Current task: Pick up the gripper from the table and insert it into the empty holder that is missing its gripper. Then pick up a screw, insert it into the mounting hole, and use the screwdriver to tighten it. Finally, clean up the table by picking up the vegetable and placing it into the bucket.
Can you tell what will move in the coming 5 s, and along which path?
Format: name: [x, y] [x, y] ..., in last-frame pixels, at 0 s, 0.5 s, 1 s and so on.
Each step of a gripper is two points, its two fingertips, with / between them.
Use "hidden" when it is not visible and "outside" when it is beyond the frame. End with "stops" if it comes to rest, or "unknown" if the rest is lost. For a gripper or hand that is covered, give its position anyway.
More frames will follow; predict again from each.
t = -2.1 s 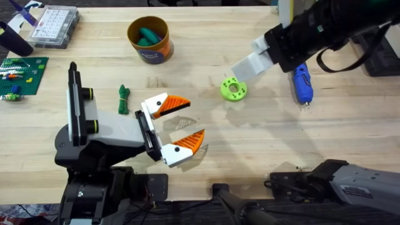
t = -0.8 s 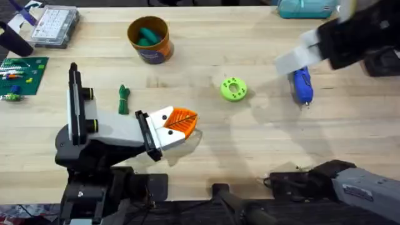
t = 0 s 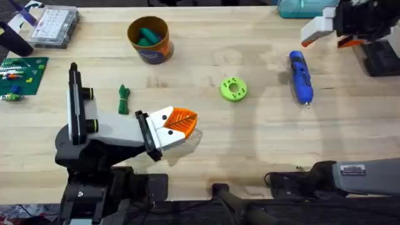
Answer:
blue electric screwdriver: [301, 78] [301, 78] [301, 78] [301, 78] [302, 78] [303, 75] [312, 58] [330, 14] hidden hidden hidden
robot's right gripper: [304, 44]/[337, 45] [294, 59]/[321, 59] [286, 66]/[311, 66] [284, 71]/[308, 71] [289, 71]/[307, 71] [298, 72]/[298, 72] [303, 62]/[303, 62] outside outside outside outside

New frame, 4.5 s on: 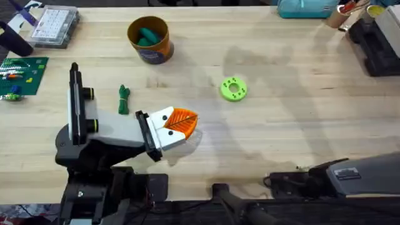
blue electric screwdriver: hidden hidden hidden [185, 3] [189, 9] [172, 17] [160, 24] [149, 31] [139, 37] [134, 42] [132, 46]
robot's right gripper: outside outside outside outside outside outside outside outside [103, 14]/[103, 14] [109, 33]/[109, 33] [108, 44]/[108, 44]

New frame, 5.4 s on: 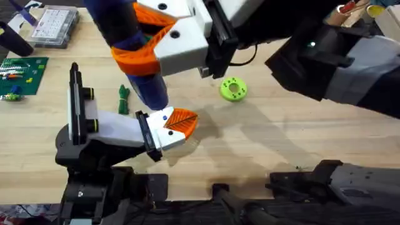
blue electric screwdriver: [131, 47] [130, 52] [130, 56] [131, 58] [130, 60] [130, 61] [130, 62] [130, 62] [131, 63] [131, 64] [132, 66]
robot's right gripper: [107, 45]/[107, 45] [115, 56]/[115, 56] [114, 59]/[114, 59] [116, 62]/[116, 62] [115, 66]/[115, 66] [116, 67]/[116, 67] [116, 67]/[116, 67] [117, 68]/[117, 68] [117, 69]/[117, 69] [118, 71]/[118, 71] [120, 77]/[120, 77]

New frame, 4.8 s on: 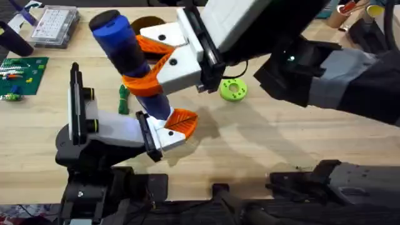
blue electric screwdriver: [132, 65] [133, 68] [132, 63] [129, 63] [128, 63] [132, 58] [161, 31] [217, 11] [259, 46] [271, 56] [275, 60]
robot's left gripper: [198, 118]/[198, 118] [198, 118]/[198, 118] [198, 118]/[198, 118] [198, 119]/[198, 119] [198, 119]/[198, 119] [198, 119]/[198, 119] [198, 118]/[198, 118] [198, 118]/[198, 118] [198, 118]/[198, 118] [197, 117]/[197, 117] [190, 103]/[205, 132]
robot's right gripper: [119, 74]/[119, 74] [121, 79]/[121, 79] [119, 69]/[119, 69] [116, 70]/[116, 70] [114, 72]/[114, 72] [114, 71]/[114, 71] [133, 3]/[133, 3] outside [248, 45]/[248, 45] [265, 55]/[265, 55] [263, 69]/[267, 47]

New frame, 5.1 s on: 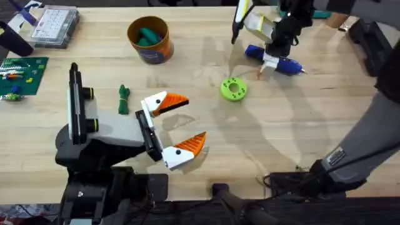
robot's left gripper: [190, 102]/[205, 133] [175, 82]/[198, 110] [140, 57]/[170, 69] [84, 63]/[121, 63] [84, 83]/[114, 78] [99, 86]/[126, 84] [103, 89]/[130, 87] [107, 97]/[134, 96] stops
robot's right gripper: [263, 68]/[268, 46] [273, 0]/outside outside [315, 14]/[362, 13] [307, 27]/[353, 22] stops

